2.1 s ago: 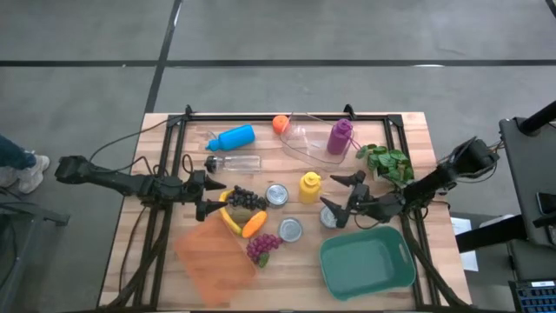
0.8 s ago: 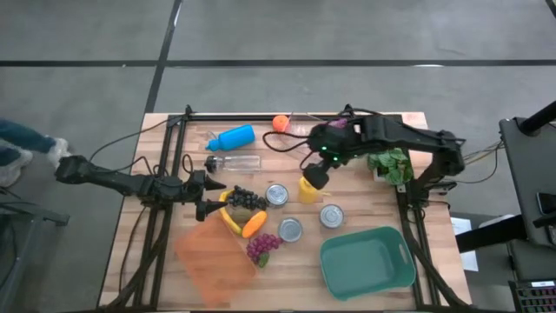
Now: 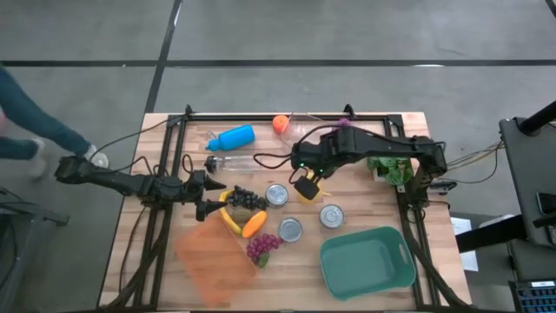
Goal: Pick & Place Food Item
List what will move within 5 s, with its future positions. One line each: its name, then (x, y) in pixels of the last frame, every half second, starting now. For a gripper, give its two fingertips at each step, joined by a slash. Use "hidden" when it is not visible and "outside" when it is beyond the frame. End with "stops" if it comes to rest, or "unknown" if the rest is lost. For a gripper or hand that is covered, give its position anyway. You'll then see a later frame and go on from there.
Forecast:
robot's right gripper: (305, 185)/(320, 166) (305, 189)/(318, 171) (304, 188)/(318, 170) (304, 188)/(317, 170) (304, 189)/(317, 171) (303, 189)/(316, 171) (304, 188)/(316, 171) (305, 185)/(313, 174) stops

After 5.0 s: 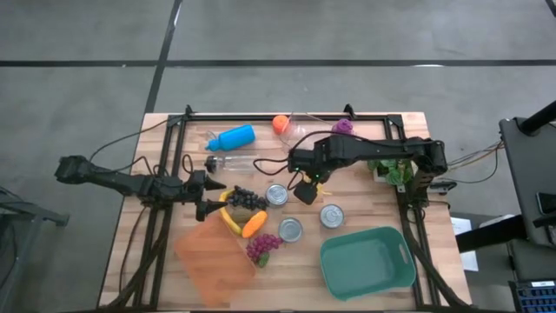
yellow squeeze bottle: (309, 188) (309, 188) (309, 187) (311, 166) (314, 146) (316, 129) (320, 131) (327, 147) (329, 150) stops
robot's right gripper: (305, 189)/(314, 176) (306, 188)/(313, 177) (306, 187)/(312, 177) (310, 170)/(316, 159) (316, 143)/(321, 131) (322, 129)/(328, 118) (323, 134)/(330, 123) (326, 146)/(333, 136) (329, 149)/(335, 140) stops

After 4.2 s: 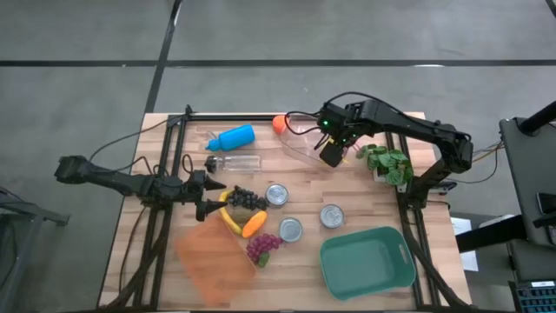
robot's right gripper: (330, 150)/(336, 141) (330, 153)/(336, 144) (328, 154)/(336, 142) (327, 154)/(337, 141) (331, 149)/(342, 136) (337, 137)/(347, 122) (351, 143)/(358, 127) (370, 146)/(376, 130) stops

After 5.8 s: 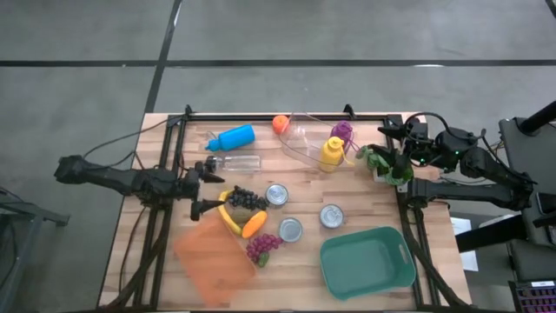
robot's left gripper: (225, 181)/(225, 202) (212, 144)/(222, 162) (206, 132)/(220, 145) (203, 130)/(218, 140) (205, 129)/(217, 138) (210, 130)/(220, 140) (208, 127)/(217, 139) (211, 127)/(219, 139) (211, 133)/(220, 145) (213, 134)/(221, 148) (216, 133)/(223, 144)

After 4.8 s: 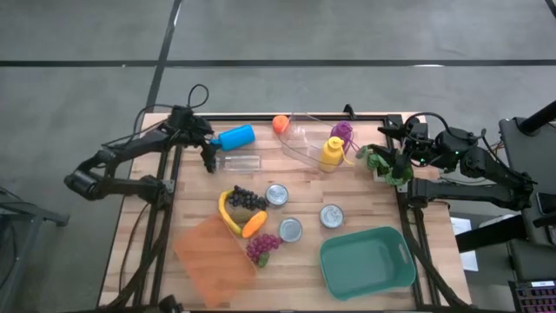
robot's left gripper: (215, 134)/(222, 146) (216, 137)/(222, 147) (211, 144)/(217, 155) (209, 150)/(216, 160) (212, 146)/(219, 156) (215, 148)/(222, 156) (215, 151)/(223, 160) (215, 151)/(224, 160) (214, 149)/(225, 159) stops

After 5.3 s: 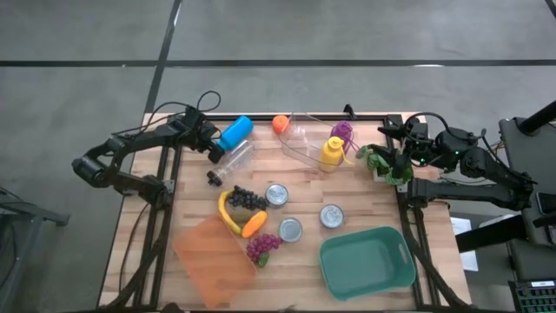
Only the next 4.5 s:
blue water bottle: (233, 135) (233, 135) (232, 135) (232, 135) (231, 135) (225, 122) (227, 123) (240, 118) (255, 99) (256, 100)
robot's left gripper: (215, 145)/(225, 154) (213, 145)/(224, 153) (214, 146)/(221, 152) (215, 146)/(221, 152) (212, 148)/(219, 153) (204, 138)/(212, 142) (210, 131)/(218, 130) (229, 130)/(238, 124) (236, 119)/(245, 114) (241, 115)/(250, 113)

